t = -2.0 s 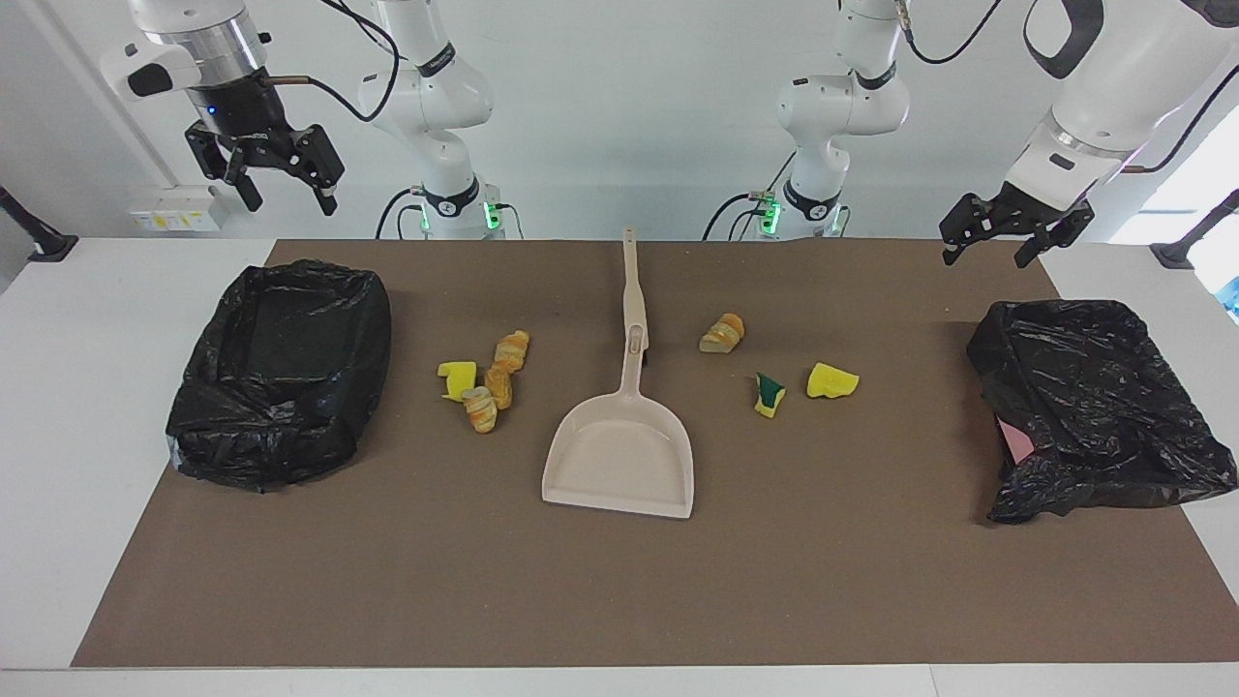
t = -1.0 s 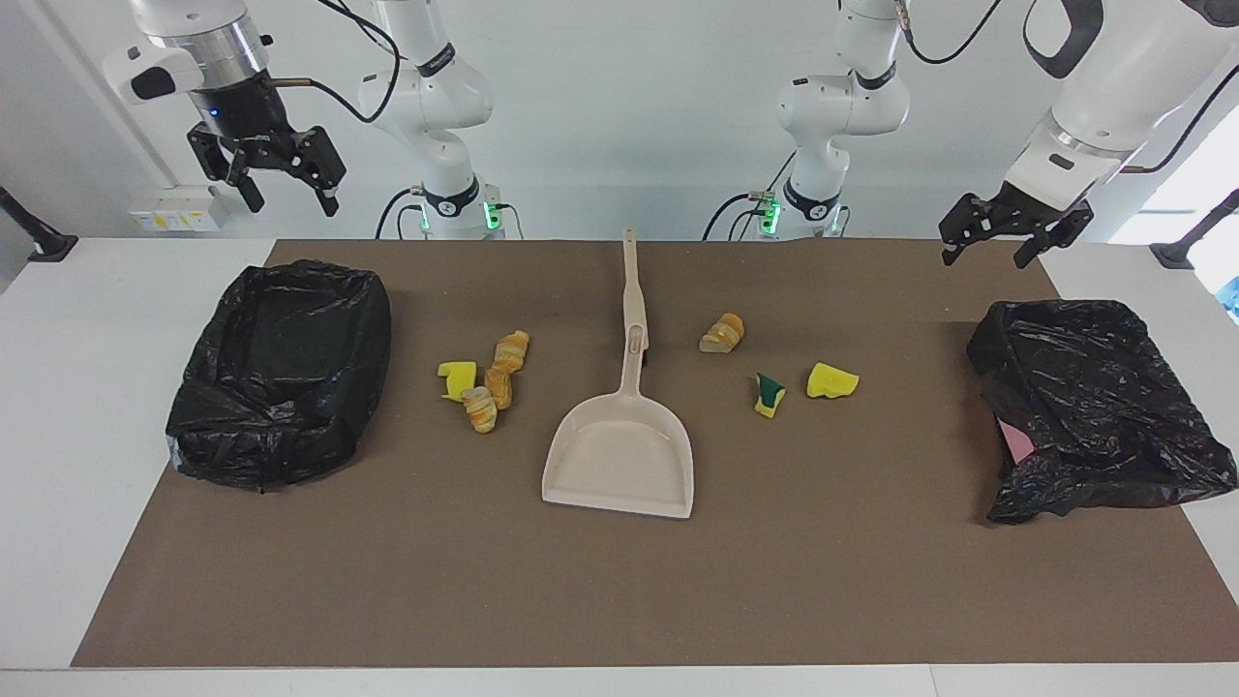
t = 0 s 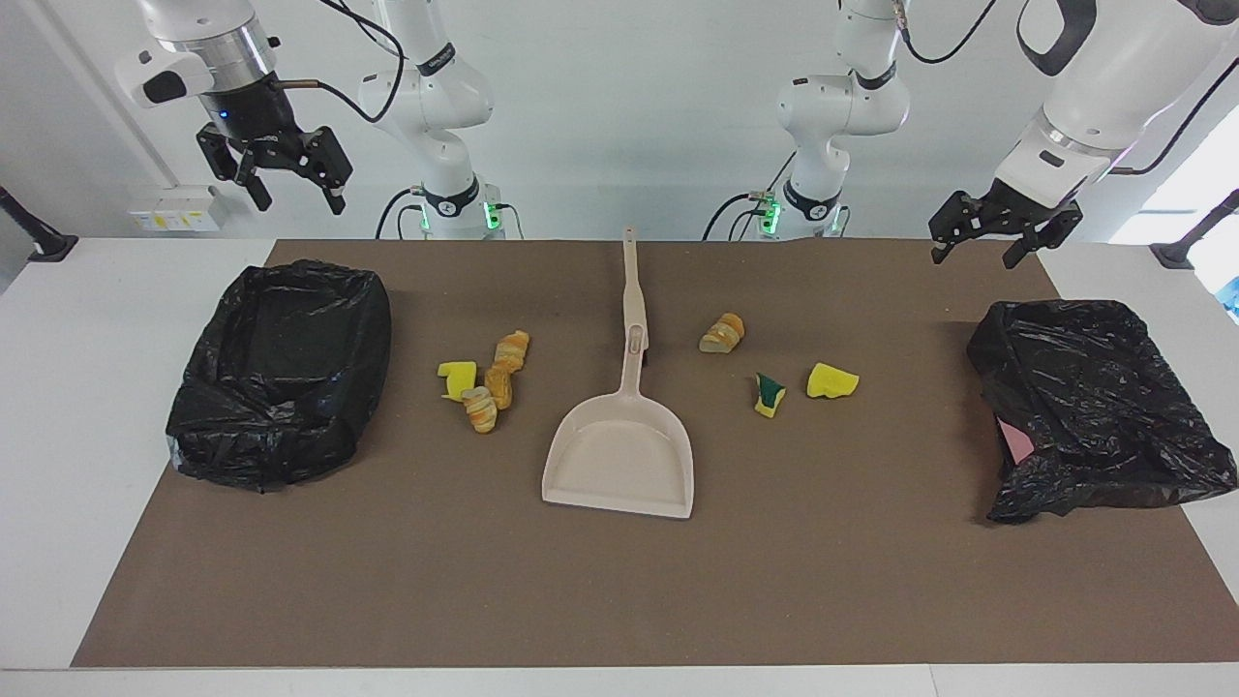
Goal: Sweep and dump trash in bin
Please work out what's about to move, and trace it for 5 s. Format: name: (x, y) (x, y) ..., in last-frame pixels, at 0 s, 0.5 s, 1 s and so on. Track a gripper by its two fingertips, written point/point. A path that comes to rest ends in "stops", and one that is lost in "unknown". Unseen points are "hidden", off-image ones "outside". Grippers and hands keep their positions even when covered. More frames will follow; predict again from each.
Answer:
beige dustpan: (619, 441) (619, 441) (619, 441) (619, 441) (619, 441) (619, 441) (619, 441) (626, 444) (642, 452) (606, 450) (583, 416)
beige hand brush: (633, 294) (633, 294) (633, 294) (633, 294) (633, 294) (633, 294) hidden hidden (639, 294) (668, 304) (745, 324)
left gripper: (263, 209)/(339, 213) (292, 217)/(366, 217) (378, 262)/(453, 264) (467, 319)/(534, 326) (541, 359)/(603, 362) (592, 365)/(651, 370) (609, 369)/(660, 373) (613, 368)/(649, 371) (612, 369)/(634, 369) (547, 366)/(564, 362) (495, 364)/(505, 353)
right gripper: (937, 263)/(1009, 267) (880, 267)/(951, 277) (776, 275)/(841, 290) (699, 265)/(758, 276) (638, 252)/(693, 260) (617, 255)/(666, 262) (617, 258)/(655, 263) (623, 259)/(647, 263) (628, 259)/(647, 262) (660, 267)/(677, 267) (728, 284)/(745, 282)

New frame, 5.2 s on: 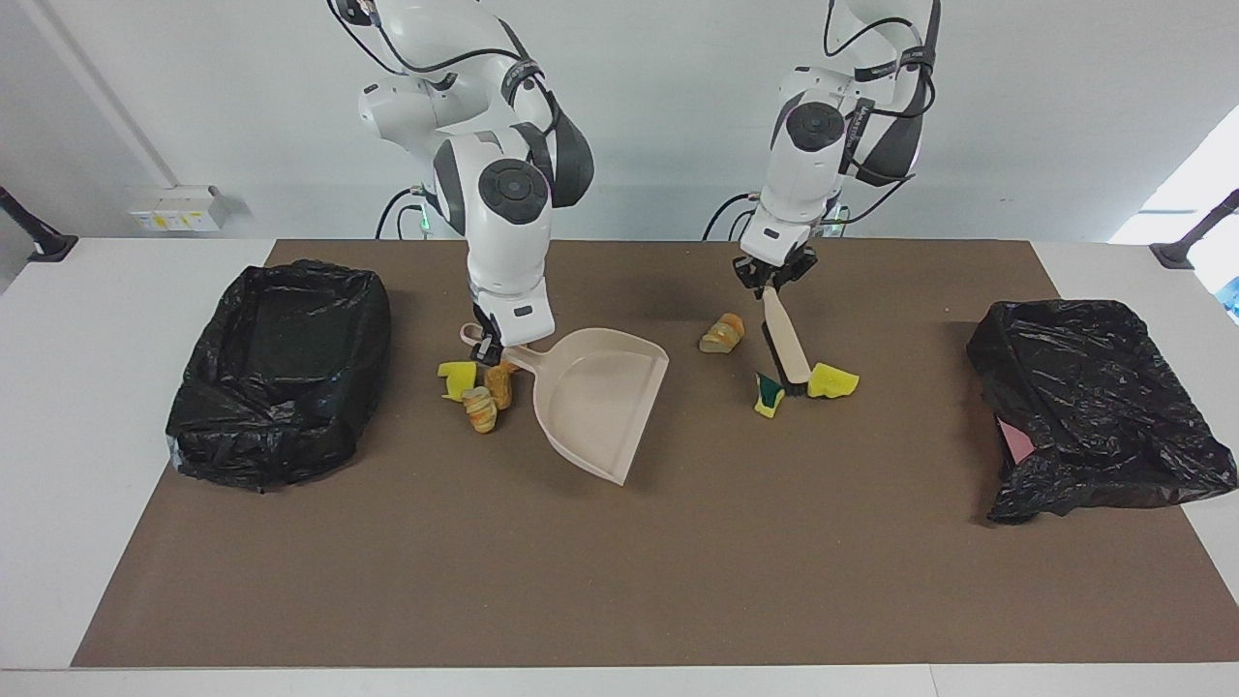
beige dustpan: (585, 397) (612, 351) (631, 349) (645, 352) stops
beige hand brush: (782, 333) (844, 337) (850, 345) (832, 353) (749, 339) (708, 331) (697, 331) (718, 331) (699, 314) (688, 314) (717, 349)
yellow sponge piece: (832, 381) (832, 381) (819, 381) (799, 381) (715, 379) (667, 377) (643, 376) stops
green and yellow sponge piece: (769, 395) (769, 395) (768, 395) (761, 396) (707, 411) (690, 414) (691, 410) (692, 408) (693, 403) (697, 403) (709, 412)
croissant half: (722, 333) (722, 333) (723, 333) (725, 333) (722, 330) (716, 327) (710, 325) (692, 323) (663, 320) (643, 322) (642, 328)
left gripper: (486, 364)/(494, 350) (528, 326)/(536, 314) (551, 323)/(560, 312) (568, 325)/(578, 314) stops
right gripper: (759, 292)/(776, 288) (814, 308)/(832, 302) (824, 314)/(842, 310) (810, 319)/(830, 316) (742, 301)/(760, 302) (706, 293)/(723, 295) (694, 292)/(711, 293) (710, 290)/(727, 292) (688, 275)/(706, 277) (679, 277)/(696, 278) (714, 309)/(732, 312)

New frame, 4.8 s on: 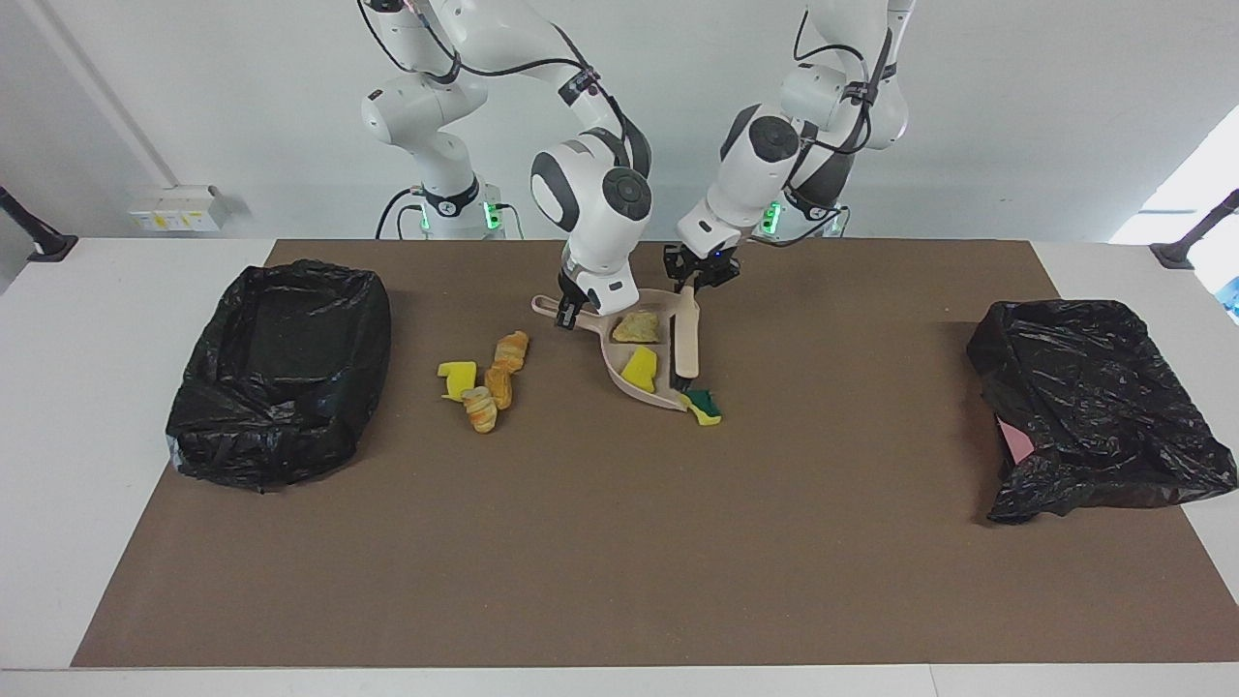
beige dustpan: (637, 345) (648, 352) (650, 356) (650, 358) (650, 358) (618, 360) (475, 328) (295, 314) (233, 298) (232, 296) (217, 286)
beige hand brush: (687, 323) (749, 377) (762, 415) (726, 388) (729, 376) (752, 371) (729, 347) (677, 305) (665, 299) stops
yellow sponge piece: (639, 368) (631, 374) (635, 379) (633, 378) (626, 369) (588, 366) (440, 336) (259, 322) (204, 305) (245, 322) (246, 315)
green and yellow sponge piece: (701, 405) (718, 420) (722, 422) (683, 403) (662, 388) (624, 385) (481, 351) (302, 335) (254, 317) (308, 344) (317, 348)
croissant half: (637, 327) (647, 329) (648, 337) (648, 339) (648, 339) (617, 336) (480, 299) (305, 287) (243, 270) (291, 297) (336, 312)
left gripper: (563, 327)/(571, 314) (567, 310)/(579, 298) (569, 317)/(581, 306) (569, 319)/(581, 308) (569, 319)/(581, 308) (528, 312)/(540, 300) (368, 278)/(382, 266) (180, 266)/(193, 252) (101, 247)/(113, 234) (120, 260)/(129, 243) (104, 242)/(118, 223)
right gripper: (679, 287)/(697, 288) (752, 334)/(770, 338) (770, 373)/(788, 377) (739, 346)/(756, 349) (736, 333)/(754, 337) (748, 328)/(766, 330) (719, 306)/(736, 306) (663, 267)/(681, 267) (650, 264)/(669, 262) (640, 269)/(671, 267) (667, 287)/(716, 286)

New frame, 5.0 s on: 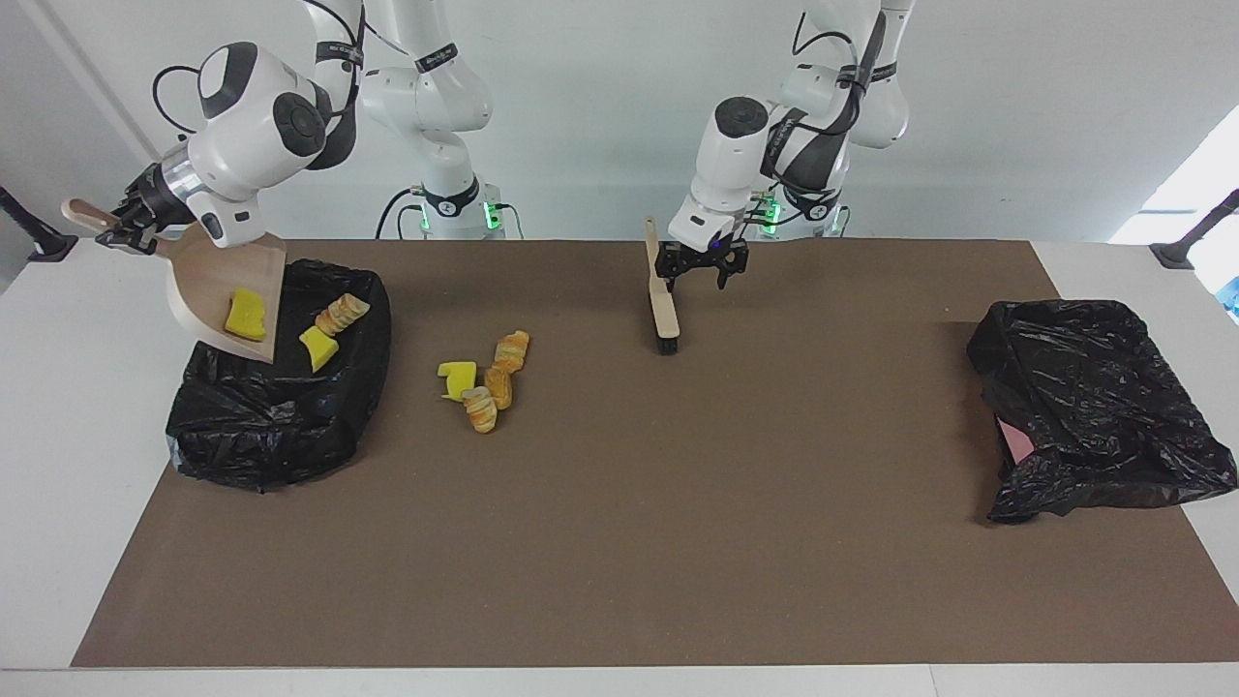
beige dustpan: (215, 285) (234, 277) (233, 245) (287, 217) (426, 250) (538, 323) (655, 424) (695, 471) (704, 482) stops
yellow sponge piece: (246, 314) (288, 318) (284, 322) (277, 333) stops
left gripper: (103, 240)/(116, 221) (147, 234)/(160, 215) (147, 188)/(161, 170) (198, 144)/(213, 126) (347, 171)/(362, 156) (485, 237)/(506, 229) (619, 337)/(641, 333) (667, 384)/(687, 384) (667, 394)/(701, 390) (652, 369)/(705, 362) (640, 292)/(696, 284)
right gripper: (670, 288)/(720, 288) (760, 308)/(820, 313) (855, 325)/(921, 331) (928, 332)/(998, 334) (943, 307)/(1013, 309) (943, 284)/(1009, 286) (937, 279)/(1005, 281) (935, 277)/(1003, 279) (926, 279)/(994, 282) (896, 295)/(963, 302) (843, 335)/(909, 346)

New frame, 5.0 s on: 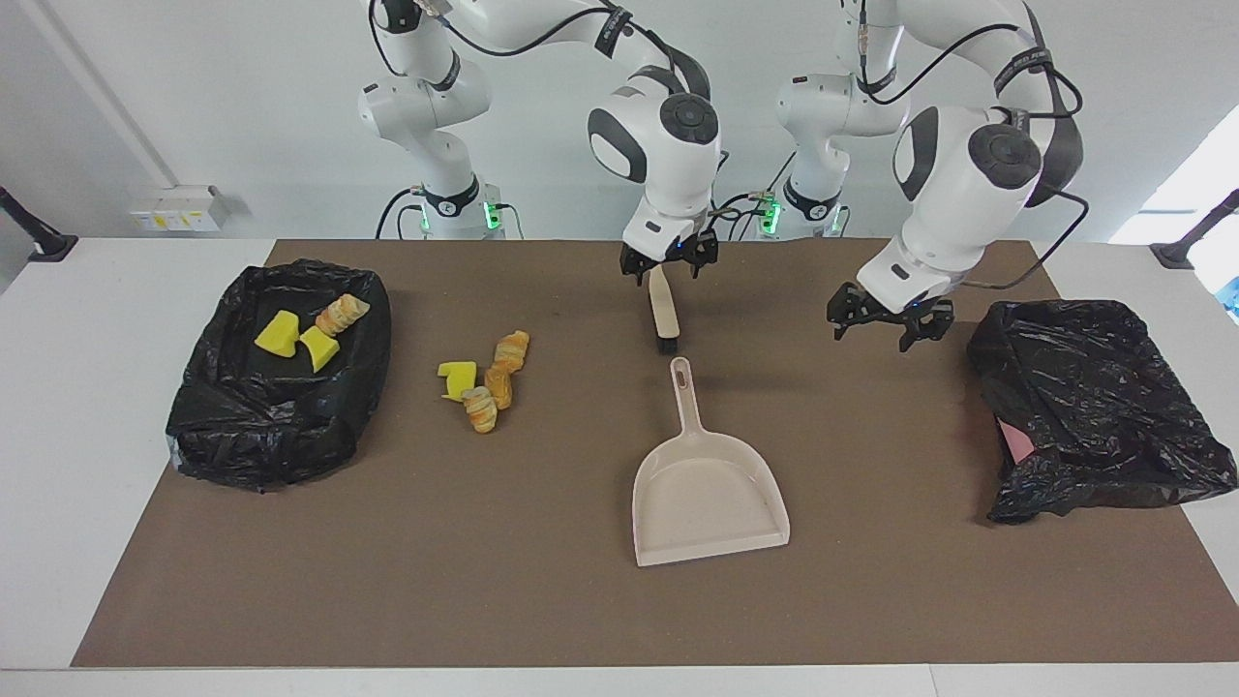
beige dustpan: (707, 486) (707, 486) (707, 486) (707, 486) (710, 488) (726, 491) (747, 474) (746, 433) (724, 395) (689, 373) (666, 366)
beige hand brush: (660, 290) (660, 290) (660, 290) (663, 290) (641, 296) (555, 308) (449, 339) (429, 354) (469, 358) (515, 353) (568, 349)
notched yellow sponge piece: (457, 379) (457, 379) (457, 379) (457, 379) (457, 379) (457, 379) (457, 379) (463, 378) (494, 375) (543, 371) (599, 365)
croissant end piece: (511, 350) (511, 350) (511, 350) (511, 350) (511, 350) (511, 350) (511, 350) (511, 350) (515, 348) (530, 341) (544, 337)
golden bread piece: (499, 385) (499, 385) (499, 385) (499, 385) (499, 385) (499, 385) (499, 385) (499, 385) (520, 387) (563, 393) (609, 399)
striped croissant piece: (480, 409) (480, 409) (480, 409) (480, 409) (480, 409) (480, 409) (480, 409) (480, 409) (499, 409) (540, 415) (574, 433)
left gripper: (639, 285)/(695, 277) (629, 252)/(678, 244) (631, 248)/(674, 240) (641, 245)/(662, 240) (621, 249)/(639, 246) (543, 252)/(561, 252) (448, 278)/(465, 278) (422, 296)/(440, 296) (459, 301)/(478, 301) (505, 298)/(523, 297) (555, 295)/(572, 293)
right gripper: (838, 339)/(904, 350) (752, 381)/(814, 389) (681, 393)/(741, 387) (660, 403)/(713, 397) (677, 408)/(705, 405) (707, 408)/(729, 407) (761, 386)/(781, 390) (804, 364)/(819, 375) (805, 353)/(813, 368) (768, 345)/(774, 359) (739, 337)/(745, 351)

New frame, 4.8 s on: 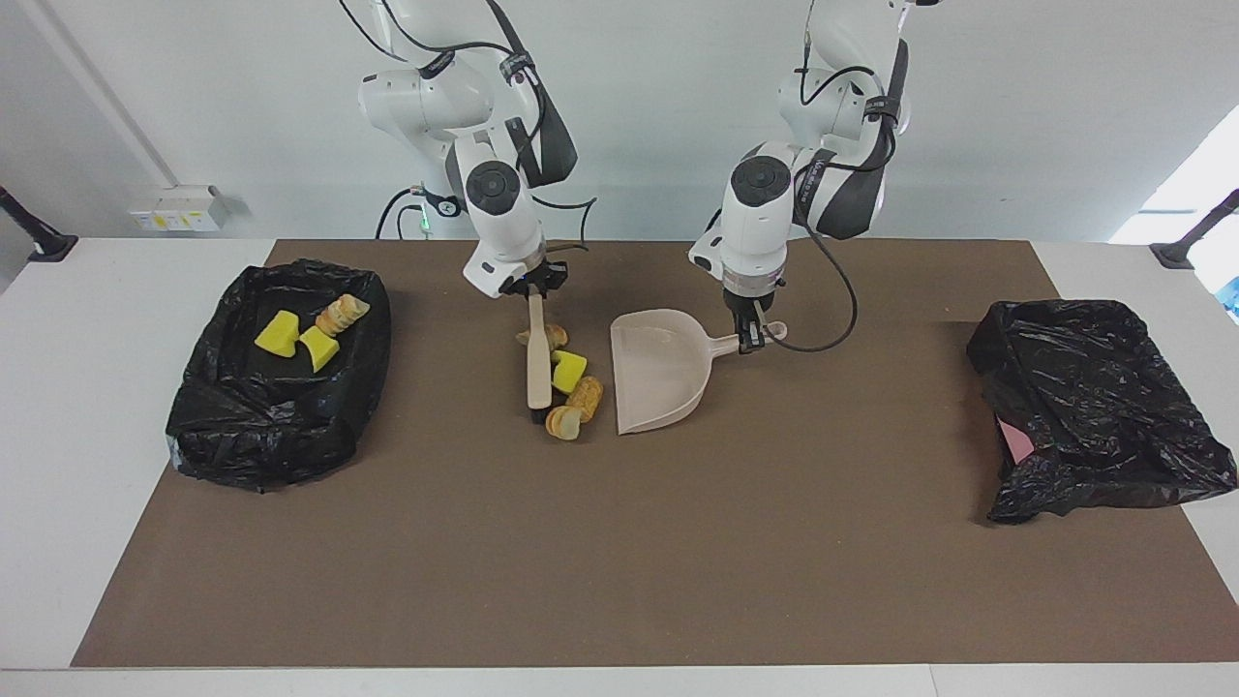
beige dustpan: (670, 368) (662, 364) (661, 364) (655, 361) (650, 361) (650, 366) (650, 366) (645, 351) (642, 337) (642, 334) (648, 350)
beige hand brush: (538, 350) (601, 347) (541, 337) (526, 376) (549, 405) (575, 374) (542, 354) (491, 309) (530, 308) (564, 312) (563, 307)
notched yellow sponge piece: (567, 370) (634, 360) (632, 361) (626, 359) (621, 359) (636, 351) (655, 343) (651, 328) (647, 316) (645, 313) (651, 327)
croissant end piece: (542, 337) (546, 337) (546, 337) (546, 337) (546, 337) (546, 337) (546, 337) (546, 337) (567, 337) (592, 342) (613, 359)
golden bread piece: (585, 397) (636, 401) (638, 401) (634, 398) (632, 398) (642, 401) (645, 401) (637, 386) (632, 370) (634, 367) (648, 383)
striped croissant piece: (563, 422) (586, 445) (587, 445) (587, 445) (590, 433) (614, 388) (634, 371) (626, 359) (622, 344) (628, 340) (645, 353)
left gripper: (527, 298)/(544, 296) (586, 292)/(603, 290) (523, 279)/(540, 277) (494, 320)/(511, 316) (510, 360)/(528, 354) (546, 341)/(563, 335) (517, 295)/(534, 291) (482, 254)/(500, 254) (520, 257)/(538, 255) (552, 260)/(570, 258) (554, 252)/(572, 251)
right gripper: (743, 339)/(749, 352) (734, 335)/(740, 350) (732, 335)/(738, 350) (727, 332)/(732, 347) (722, 329)/(728, 345) (722, 329)/(728, 345) (722, 329)/(728, 345) (715, 315)/(722, 330) (709, 300)/(716, 315) (708, 299)/(714, 314) (719, 315)/(725, 331)

